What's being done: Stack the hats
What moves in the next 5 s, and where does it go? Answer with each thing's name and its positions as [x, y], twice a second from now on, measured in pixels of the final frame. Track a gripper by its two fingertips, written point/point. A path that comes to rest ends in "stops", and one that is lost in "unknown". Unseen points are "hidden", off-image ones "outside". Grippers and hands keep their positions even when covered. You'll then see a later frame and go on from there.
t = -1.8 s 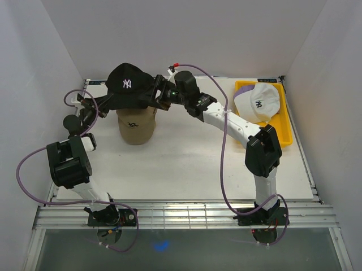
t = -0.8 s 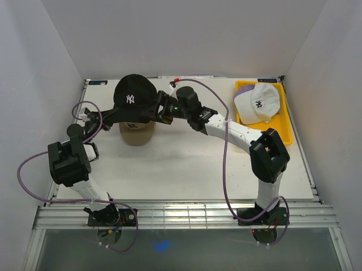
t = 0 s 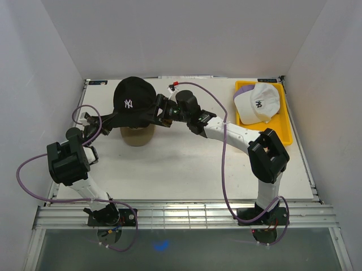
black baseball cap: [134, 102] [135, 105] [135, 106] [135, 109] [134, 112] [135, 113] [136, 115] [138, 117] stops
robot's left gripper: [119, 114]/[118, 113] [121, 119]/[119, 116] [121, 120]/[119, 117] [122, 124]/[119, 118] [122, 128]/[118, 123] [120, 126]/[118, 124] [120, 126]/[119, 124] [121, 128]/[120, 126] [123, 133]/[122, 131] [122, 133]/[122, 131] [122, 138]/[121, 131]
robot's right gripper: [140, 117]/[150, 121] [138, 121]/[148, 126] [141, 124]/[145, 126] [144, 130]/[146, 131] [146, 131]/[147, 132] [147, 134]/[149, 135] [149, 136]/[150, 137] [150, 139]/[151, 140] [152, 141]/[153, 142] stops

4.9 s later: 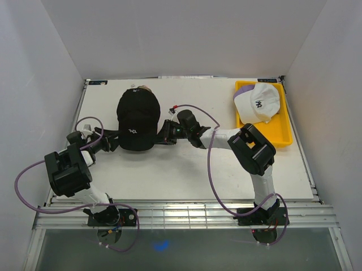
robot's left gripper: [123, 138]/[122, 131] [118, 136]/[118, 128] [118, 138]/[118, 130] [114, 135]/[115, 127] [112, 121]/[115, 115] [155, 109]/[162, 107] [154, 118]/[162, 119] [152, 123]/[161, 124] [154, 124]/[162, 124] [155, 126]/[163, 126] [156, 127]/[164, 126]
robot's right gripper: [153, 141]/[154, 142] [153, 142]/[154, 142] [155, 145]/[159, 147] [158, 145]/[165, 147] [202, 116]/[209, 119] [256, 88]/[265, 99] [266, 90]/[275, 101] [262, 93]/[269, 101] [261, 91]/[268, 99] [260, 91]/[265, 98] [261, 82]/[266, 90]

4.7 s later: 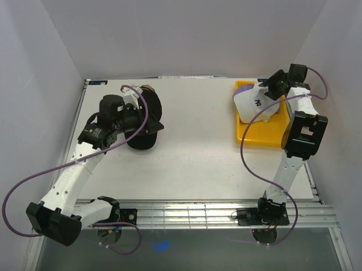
white baseball cap: [257, 103] [257, 103] [257, 102] [258, 100] [259, 90] [253, 84] [214, 97] [202, 98] [202, 96] [193, 92] [170, 86]
robot's left gripper: [155, 126]/[163, 126] [156, 126]/[164, 126] [156, 127]/[164, 126] [157, 126]/[166, 125] [160, 121]/[169, 120] [178, 107]/[185, 106] [192, 99]/[198, 99] [192, 101]/[199, 100] [192, 106]/[195, 105] [193, 110]/[193, 110] [152, 92]/[152, 92]
robot's right gripper: [260, 86]/[265, 93] [261, 84]/[265, 91] [261, 92]/[262, 93] [266, 89]/[266, 89] [274, 78]/[274, 78] [260, 73]/[260, 73] [220, 88]/[220, 88] [206, 90]/[206, 90] [206, 88]/[206, 88] [202, 85]/[202, 85] [187, 77]/[201, 80]

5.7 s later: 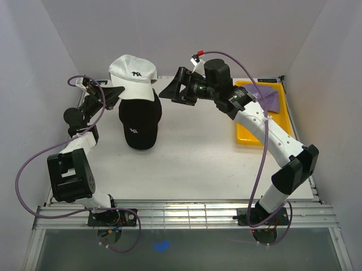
white baseball cap: [133, 77] [133, 77] [133, 77] [131, 75] [133, 78] [134, 79] [133, 78] [135, 79] [136, 84] [135, 88] [135, 94]
robot's left gripper: [124, 87]/[124, 87] [123, 86]/[123, 86] [123, 86]/[123, 86] [121, 86]/[121, 86] [120, 90]/[120, 90] [121, 94]/[121, 94] [120, 90]/[120, 90] [121, 91]/[121, 91] [124, 97]/[124, 97] [123, 104]/[123, 104] [123, 113]/[123, 113]
robot's right gripper: [160, 94]/[171, 99] [151, 95]/[159, 104] [144, 94]/[150, 106] [146, 88]/[148, 93] [147, 90]/[148, 93] [147, 96]/[149, 98] [145, 89]/[147, 90] [146, 91]/[148, 92] [148, 97]/[150, 98] [147, 104]/[149, 104] [147, 112]/[149, 112]

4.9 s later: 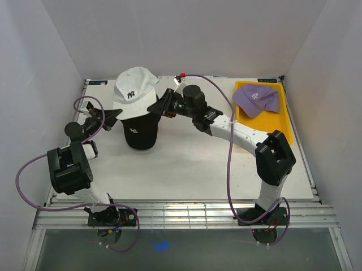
white baseball cap: [135, 93] [135, 98] [135, 103] [136, 104] [137, 109] [138, 113] [141, 118] [142, 120] stops
robot's left gripper: [123, 110]/[123, 110] [123, 116]/[123, 116] [124, 121]/[124, 121] [124, 122]/[124, 122] [126, 128]/[126, 128] [128, 132]/[128, 132] [130, 138]/[130, 138] [132, 141]/[132, 141] [132, 141]/[132, 141] [133, 145]/[132, 141] [132, 146]/[132, 143]
robot's right gripper: [147, 110]/[149, 110] [147, 118]/[149, 118] [149, 125]/[150, 126] [149, 127]/[151, 128] [151, 133]/[152, 133] [152, 138]/[154, 138] [155, 147]/[157, 147] [157, 151]/[158, 150] [155, 154]/[157, 153] [157, 153]/[160, 152] [156, 126]/[162, 125]

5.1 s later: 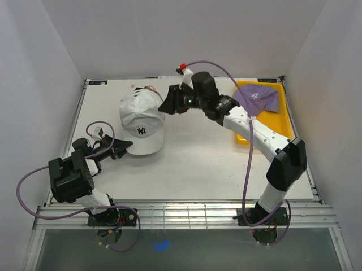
robot's right gripper: [159, 109]/[165, 107] [154, 81]/[163, 78] [145, 91]/[154, 87] [147, 89]/[151, 88] [148, 89]/[151, 88] [148, 91]/[152, 90] [149, 92]/[151, 92] [148, 93]/[150, 93] stops

